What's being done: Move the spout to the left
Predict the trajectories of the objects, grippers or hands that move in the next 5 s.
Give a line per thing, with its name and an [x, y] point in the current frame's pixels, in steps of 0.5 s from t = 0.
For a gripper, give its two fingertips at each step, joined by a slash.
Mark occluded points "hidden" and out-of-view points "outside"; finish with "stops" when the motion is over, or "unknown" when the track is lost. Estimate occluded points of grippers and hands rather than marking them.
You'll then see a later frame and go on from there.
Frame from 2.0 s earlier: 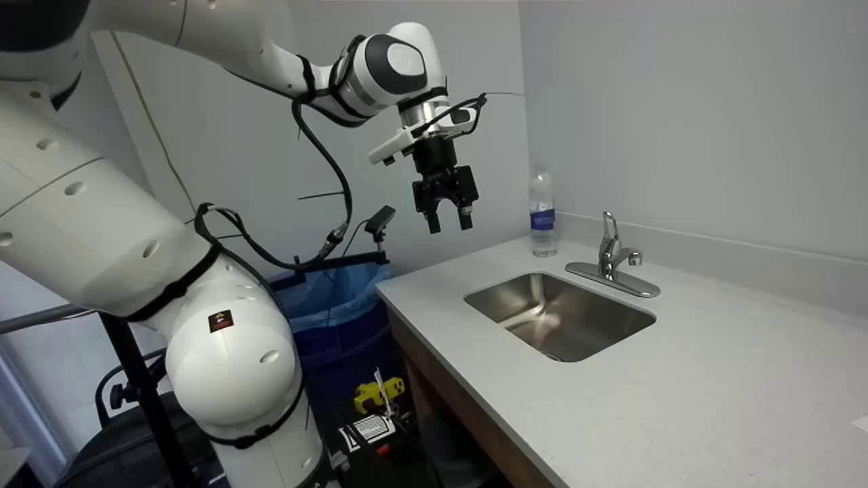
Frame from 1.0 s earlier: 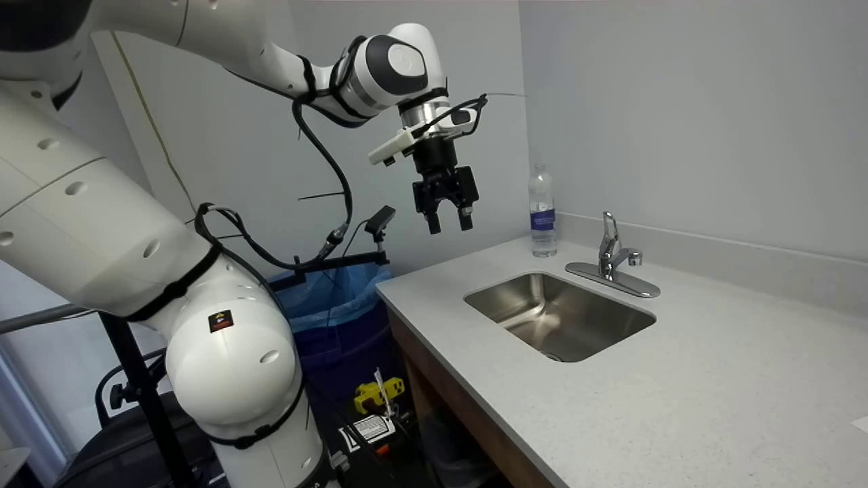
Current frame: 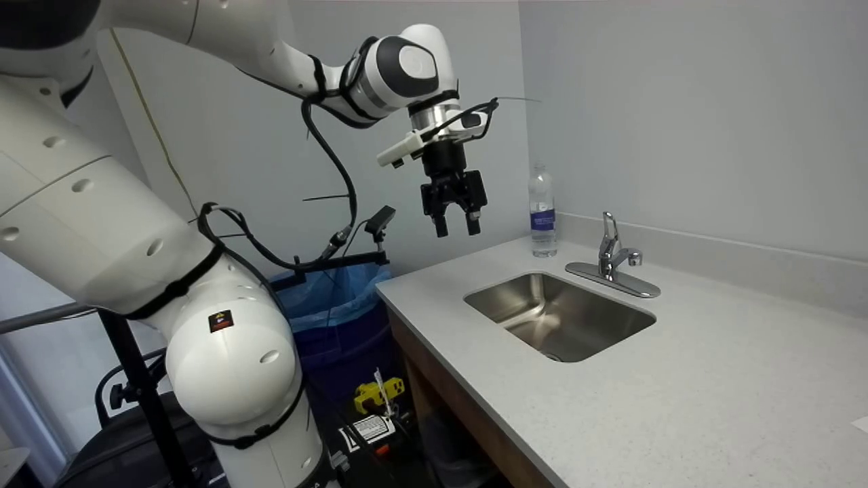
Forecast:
gripper: [475, 232]/[445, 235] [517, 245]/[485, 244] [555, 235]/[521, 232] [568, 224]/[534, 221] [569, 224]/[535, 221] [569, 224]/[535, 221] [569, 224]/[535, 221] [577, 234]/[544, 230] [600, 235]/[567, 230] [625, 229]/[593, 225] [649, 232]/[616, 227]

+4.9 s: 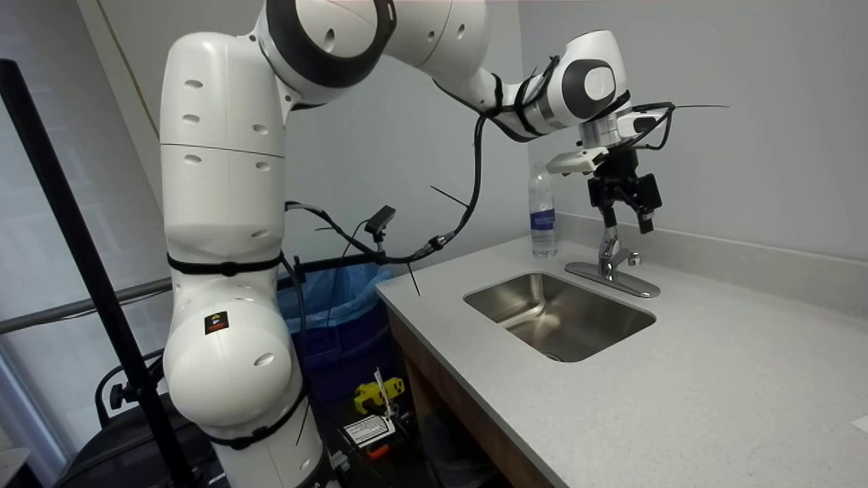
chrome faucet spout: [624, 256] [624, 256] [624, 256] [624, 256] [624, 256] [623, 256] [616, 257] [606, 258] [595, 257] [584, 255] [572, 252]
gripper: [647, 231]/[614, 226] [655, 231]/[623, 225] [656, 240]/[625, 233] [648, 245]/[619, 238] [649, 254]/[620, 247] [641, 248]/[613, 241] [635, 249]/[605, 243] [623, 253]/[591, 248] [596, 253]/[564, 249] [592, 254]/[559, 250] [561, 249]/[531, 247]

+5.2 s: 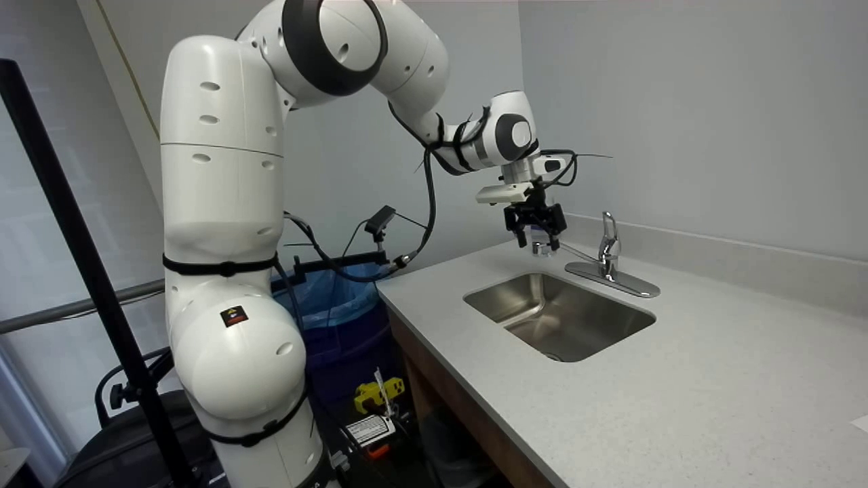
gripper: [554, 248]/[525, 246] [546, 246]/[518, 243] [540, 244]/[512, 242] [530, 240]/[504, 237] [521, 236]/[497, 233] [514, 229]/[491, 226] [516, 227]/[491, 224] [532, 219]/[505, 214] [568, 206]/[537, 200] [596, 191]/[561, 185] [578, 188]/[543, 180]

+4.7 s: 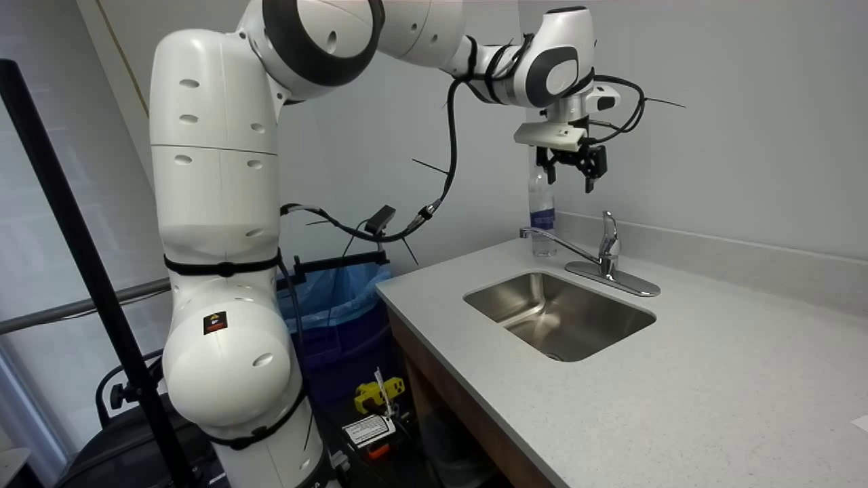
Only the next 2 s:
gripper: [589, 191]/[555, 184] [577, 183]/[541, 177] [579, 182]/[541, 176] [571, 188]/[533, 181] [562, 194]/[523, 187]

